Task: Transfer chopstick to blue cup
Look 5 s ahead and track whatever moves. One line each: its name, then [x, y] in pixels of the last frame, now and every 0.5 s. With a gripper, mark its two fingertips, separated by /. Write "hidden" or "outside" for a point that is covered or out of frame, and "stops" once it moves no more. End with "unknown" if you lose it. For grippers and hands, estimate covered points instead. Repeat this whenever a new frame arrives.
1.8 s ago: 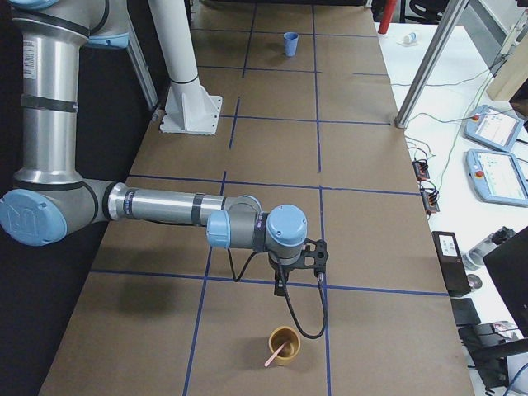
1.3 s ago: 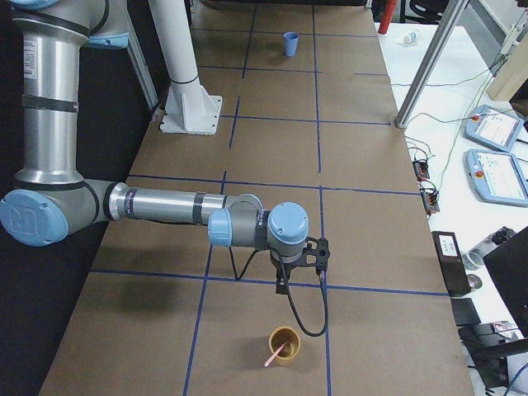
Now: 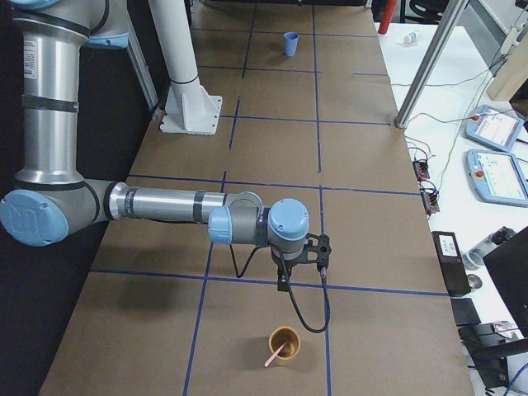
blue cup: [290, 45] [290, 45] [290, 45] [291, 45] [292, 45] [295, 47] [298, 48] [298, 60] [294, 81] [290, 103] [289, 108]
robot's left gripper: [300, 4]/[297, 10] [291, 24]/[290, 29] [288, 33]/[287, 39] [288, 37]/[287, 43] [290, 43]/[290, 44] [293, 36]/[293, 37] [296, 48]/[296, 48] [291, 85]/[291, 86] [291, 101]/[291, 101] [287, 104]/[288, 104] [285, 102]/[286, 105]
robot's right gripper: [287, 254]/[284, 284] [289, 251]/[286, 281] [290, 249]/[287, 279] [290, 249]/[287, 279] [290, 248]/[288, 278] [293, 243]/[291, 273] stops

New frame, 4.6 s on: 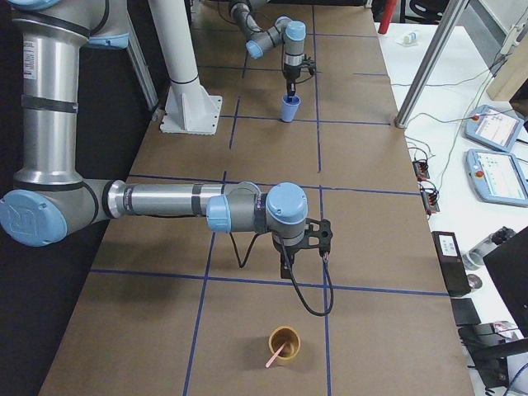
robot's left gripper: [286, 104]/[287, 105] [285, 100]/[286, 104] [289, 74]/[291, 84] [292, 42]/[290, 51] [293, 38]/[291, 47] stops
robot's right gripper: [290, 242]/[288, 272] [290, 243]/[288, 272] [289, 244]/[287, 274] [286, 260]/[285, 292] [292, 291]/[293, 326] [289, 312]/[292, 349] [275, 327]/[279, 364] [266, 333]/[269, 369] [265, 345]/[266, 361] [258, 349]/[259, 358] [260, 349]/[260, 359]

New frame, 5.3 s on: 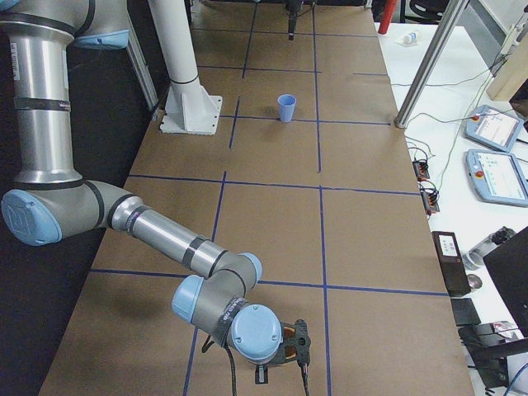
pink chopstick: hidden hidden hidden hidden hidden [304, 242] [308, 189] [313, 110] [303, 89] [294, 84] [286, 82]
tan wooden cup: [284, 345] [289, 350] [294, 355] [298, 356] [301, 356] [304, 356] stops
robot's left gripper: [290, 36]/[288, 44] [290, 35]/[288, 44] [290, 35]/[288, 44] [290, 35]/[288, 44] [289, 35]/[288, 43] [288, 31]/[286, 39] [295, 14]/[292, 23] outside/[299, 6] outside stops
robot's right gripper: [262, 349]/[262, 359] [264, 351]/[264, 356] [272, 349]/[273, 353] [278, 331]/[278, 335] [271, 288]/[271, 291] [292, 214]/[292, 217] [313, 146]/[313, 148] [302, 91]/[301, 93] [287, 67]/[286, 68] [276, 63]/[276, 64] [273, 66]/[272, 68]

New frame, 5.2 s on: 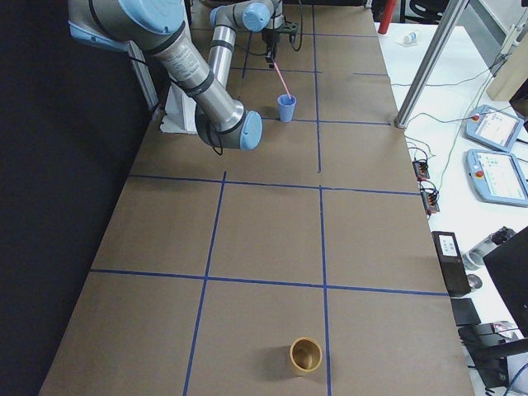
pink chopstick: [282, 81] [281, 87] [279, 93] [278, 97] hidden hidden hidden hidden [278, 97] stops
robot's left gripper: outside outside outside outside outside outside outside outside/[298, 0] stops
robot's right gripper: [272, 69]/[271, 71] [270, 74]/[270, 76] [275, 71]/[272, 81] [283, 87]/[280, 102] [291, 121]/[291, 137] [300, 163]/[301, 186] [303, 195]/[303, 220] [307, 230]/[308, 258] [306, 243]/[304, 272] [302, 249]/[297, 279] [302, 252]/[298, 282]

